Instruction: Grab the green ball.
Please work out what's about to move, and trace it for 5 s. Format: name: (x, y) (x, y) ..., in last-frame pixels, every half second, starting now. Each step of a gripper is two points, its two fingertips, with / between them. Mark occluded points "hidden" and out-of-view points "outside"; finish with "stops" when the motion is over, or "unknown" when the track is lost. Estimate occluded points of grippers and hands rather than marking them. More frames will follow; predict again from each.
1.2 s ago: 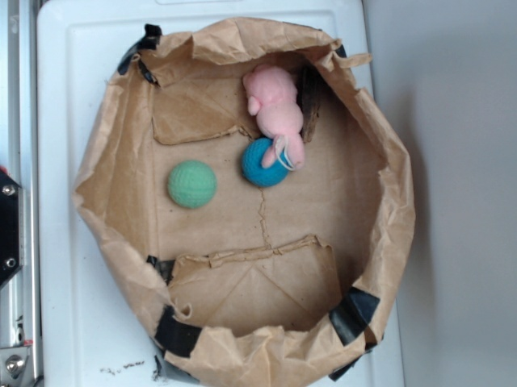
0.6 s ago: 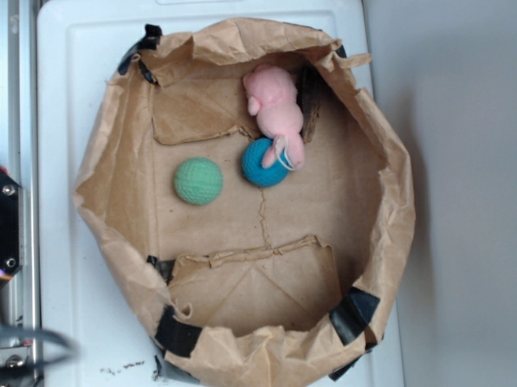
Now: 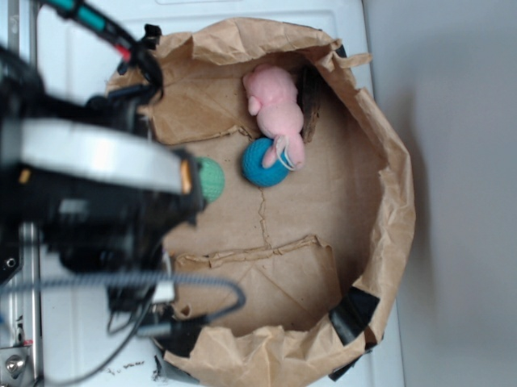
green ball: (200, 181) (200, 181) (200, 181) (200, 181) (199, 181) (189, 181) (176, 176) (179, 177) (190, 187) (190, 193) (195, 194)
black robot gripper: (93, 230)/(166, 234) (167, 169)/(235, 171) (212, 133)/(277, 133) (216, 134)/(279, 135) (222, 145)/(278, 150) (204, 150)/(258, 159) (191, 140)/(245, 150) (190, 128)/(246, 136) (181, 139)/(237, 149) (163, 171)/(219, 184) (168, 187)/(219, 200)

